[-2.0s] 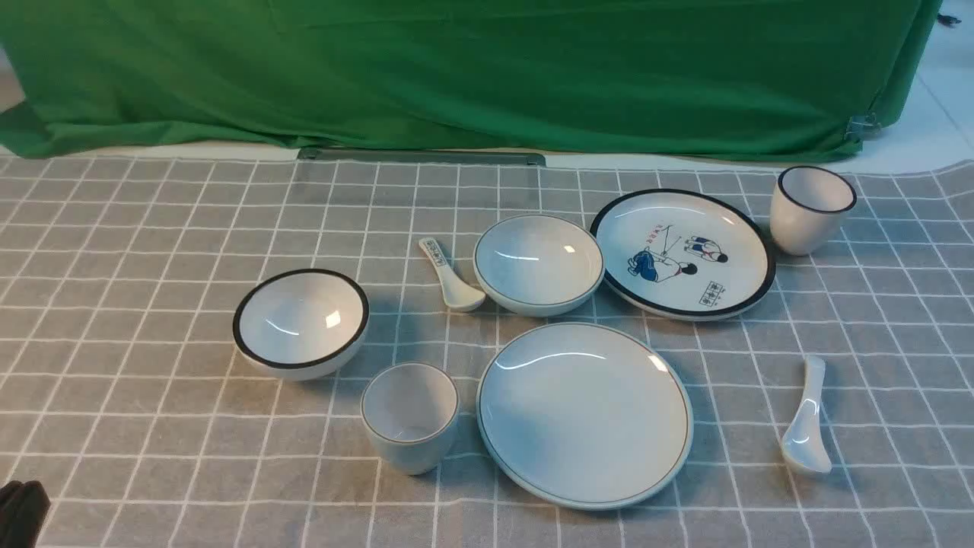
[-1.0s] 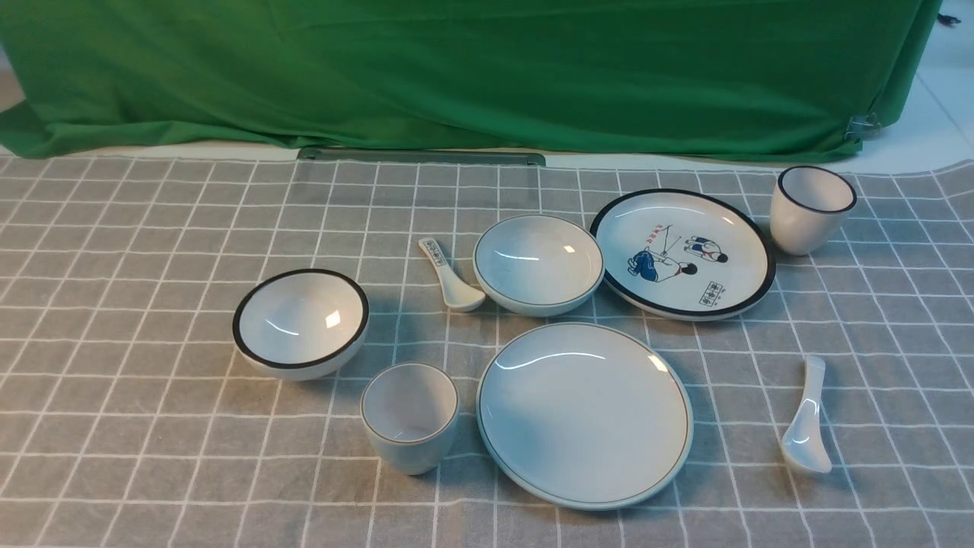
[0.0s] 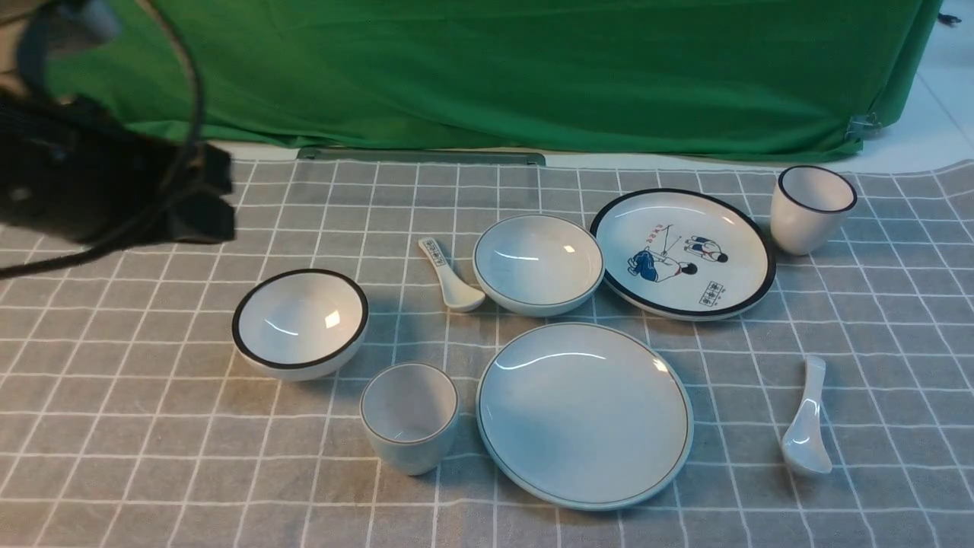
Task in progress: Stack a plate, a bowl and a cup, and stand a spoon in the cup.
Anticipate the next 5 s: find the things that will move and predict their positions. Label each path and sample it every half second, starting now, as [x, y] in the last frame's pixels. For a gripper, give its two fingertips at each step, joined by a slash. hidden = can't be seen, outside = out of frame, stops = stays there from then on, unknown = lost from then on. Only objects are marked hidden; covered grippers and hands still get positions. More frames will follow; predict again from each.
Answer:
white bowl with thin rim: [539, 265] [539, 265] [539, 265] [539, 265] [572, 212] [603, 306] [601, 395] [592, 394] stops
white cup with thin rim: [409, 417] [409, 417] [409, 417] [409, 417] [409, 417] [409, 417] [409, 417] [409, 417] [409, 417] [409, 417] [417, 388]
robot's left gripper: [237, 226]/[237, 226] [461, 176]/[461, 176] [468, 221]/[485, 222] [467, 249]/[513, 254] [505, 191]/[508, 191] [569, 298]/[572, 299] [539, 376]/[542, 377] [494, 366]/[533, 377] [344, 339]/[347, 340] [341, 376]/[402, 385] [378, 380]/[382, 380]
robot's right gripper: outside outside [952, 483]/[956, 482] [948, 472]/[953, 470] [946, 460]/[952, 457] [944, 451]/[953, 447] stops

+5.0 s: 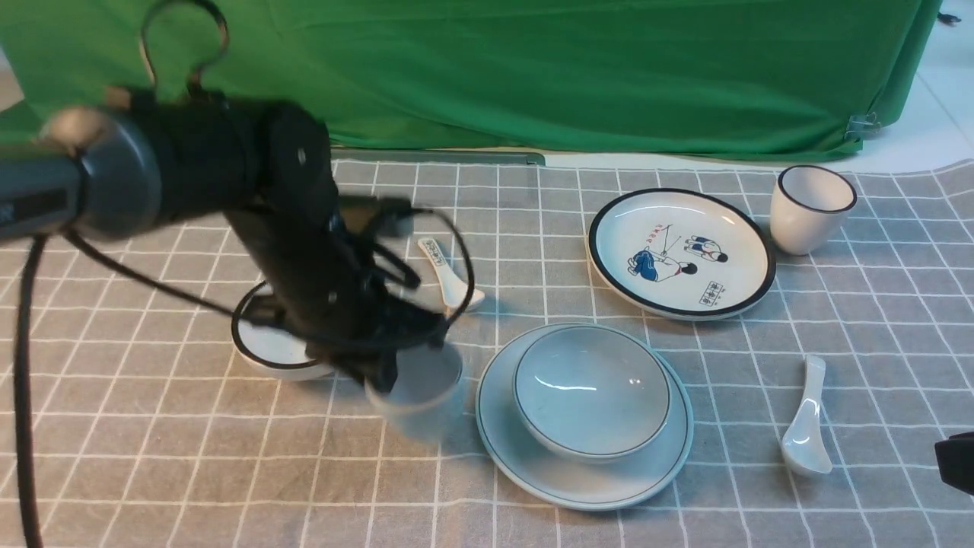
white cup with thin rim: [417, 388] [566, 353] [581, 367] [590, 374] stops
plain white spoon: [807, 419] [807, 419] [807, 419] [807, 419] [807, 419] [805, 404] [795, 333] [785, 261] [676, 241] [597, 280] [581, 319]
robot's left gripper: [378, 380]/[382, 380] [527, 339]/[530, 340] [547, 353]/[550, 354] [544, 341]/[572, 348] [552, 219]/[571, 225] [373, 316]/[373, 317] [259, 403]/[260, 403] [252, 395]/[254, 395] [237, 350]/[238, 350] [233, 346]/[234, 346] [236, 342]/[237, 343]
robot's right gripper: [941, 446]/[953, 442] [941, 446]/[954, 442] [942, 448]/[954, 443] [945, 444]/[957, 440] outside [824, 374]/[883, 380] [766, 388]/[808, 390] [780, 279]/[798, 278] [620, 171]/[642, 164] [575, 232]/[594, 225] [557, 285]/[577, 277]

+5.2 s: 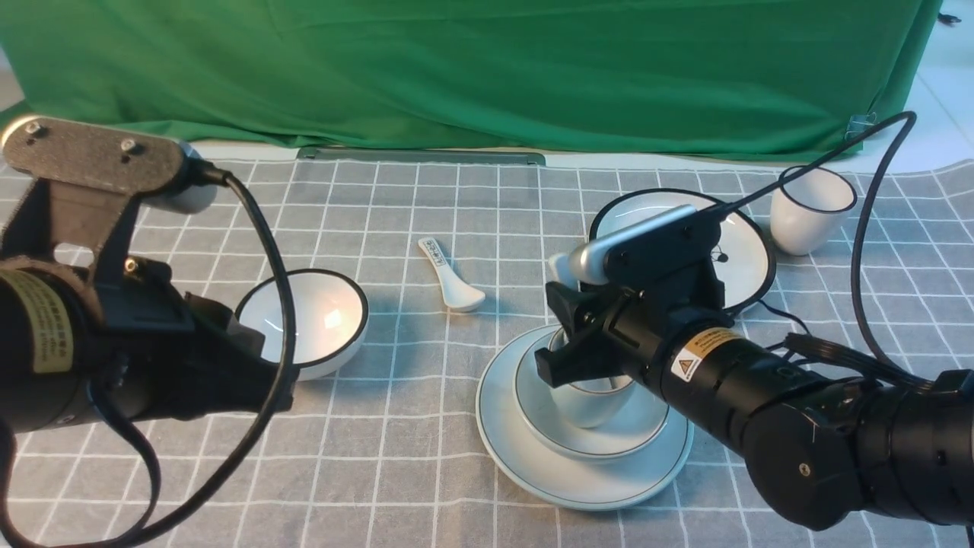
robot's left gripper: [238, 342]/[239, 342] [186, 281]/[188, 282] [48, 305]/[49, 305] [91, 306]/[92, 307] [92, 301]/[94, 302] [29, 446]/[31, 447] [32, 499]/[34, 499] stops
robot's right gripper: [550, 292]/[583, 277] [686, 279]/[694, 275] outside outside outside outside outside outside outside outside outside

